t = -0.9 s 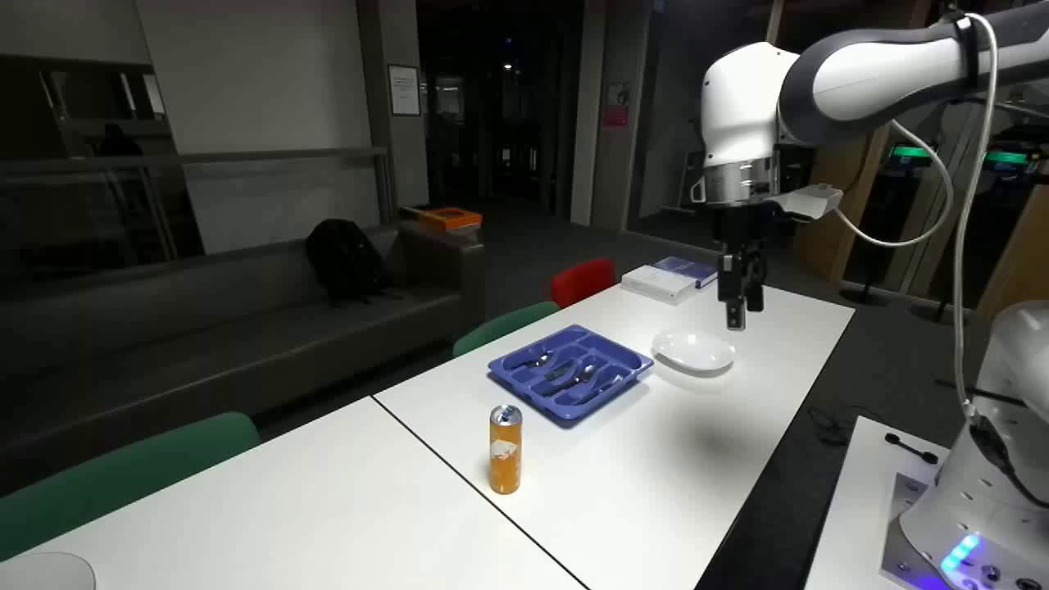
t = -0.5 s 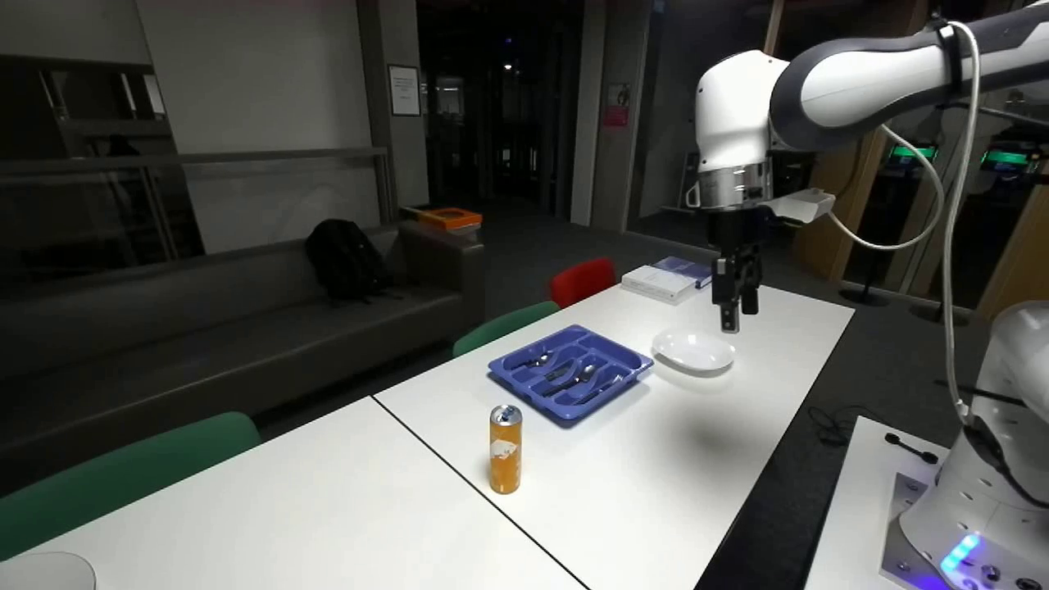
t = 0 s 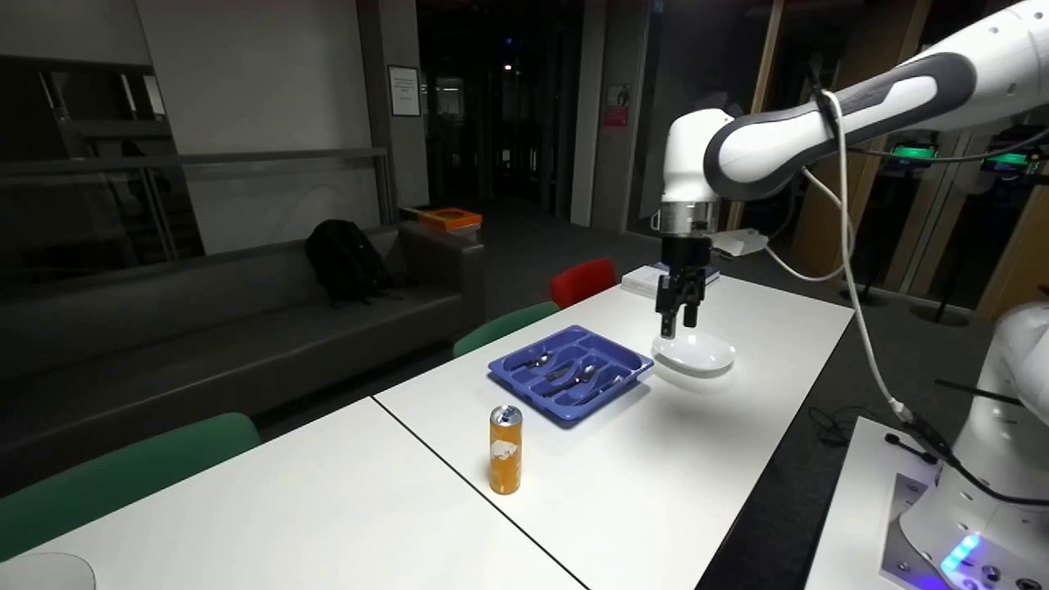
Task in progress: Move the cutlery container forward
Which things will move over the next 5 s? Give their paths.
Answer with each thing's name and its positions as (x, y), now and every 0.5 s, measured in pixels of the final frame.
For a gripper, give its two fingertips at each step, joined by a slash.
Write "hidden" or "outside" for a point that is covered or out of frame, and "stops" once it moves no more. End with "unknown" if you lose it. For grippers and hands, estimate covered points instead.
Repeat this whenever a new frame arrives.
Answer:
black robot gripper: (667, 338)/(690, 326) (635, 341)/(664, 335) (621, 346)/(650, 346) (602, 348)/(638, 349) (599, 373)/(640, 369) (610, 391)/(642, 381) (620, 403)/(650, 390) (626, 401)/(653, 388) (624, 396)/(650, 382) (622, 391)/(645, 378) (620, 387)/(641, 374)

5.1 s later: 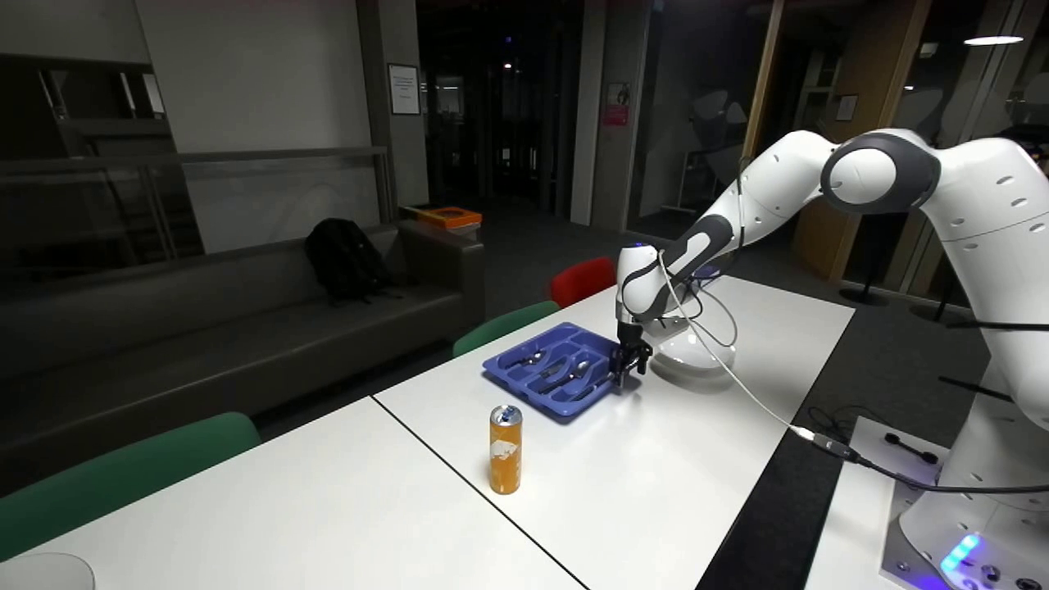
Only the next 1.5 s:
black robot gripper: (620, 387)/(641, 374) (626, 377)/(644, 366) (633, 367)/(648, 358) (639, 357)/(651, 351)

